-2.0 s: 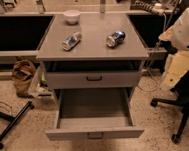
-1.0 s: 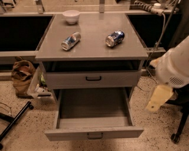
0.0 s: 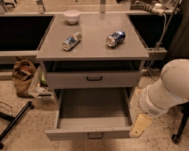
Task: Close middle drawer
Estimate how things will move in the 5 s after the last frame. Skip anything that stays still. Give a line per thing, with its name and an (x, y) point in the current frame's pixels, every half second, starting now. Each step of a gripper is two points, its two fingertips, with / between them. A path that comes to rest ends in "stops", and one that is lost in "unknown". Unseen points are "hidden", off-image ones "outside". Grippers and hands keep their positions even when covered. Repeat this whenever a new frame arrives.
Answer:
grey drawer with black handle: (94, 114) (94, 114) (94, 114) (94, 114) (94, 114) (94, 114) (94, 114) (94, 114) (94, 114) (94, 112) (94, 108)
robot gripper: (133, 136)/(137, 92) (132, 138)/(136, 93) (126, 150)/(129, 110) (121, 150)/(125, 124) (119, 150)/(122, 130) (117, 150)/(121, 131) (115, 150)/(119, 133) (114, 150)/(118, 135) (111, 150)/(115, 138) (109, 150)/(113, 134) (106, 150)/(109, 127)

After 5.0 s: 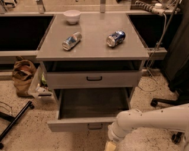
grey drawer with black handle: (94, 108) (94, 107) (94, 104) (94, 99) (94, 97) stops
robot gripper: (106, 150)/(109, 127) (104, 150)/(107, 124) (98, 147)/(100, 117) (93, 139)/(94, 110) (91, 135)/(92, 107) (91, 128)/(94, 102) (92, 122)/(96, 97) (92, 120)/(97, 95) (97, 120)/(102, 94) (102, 126)/(108, 100) (102, 131)/(108, 106)

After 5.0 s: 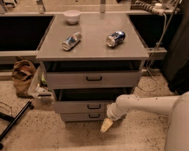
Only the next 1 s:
robot gripper: (102, 131)/(108, 106) (100, 132)/(105, 107) (97, 128)/(102, 105)

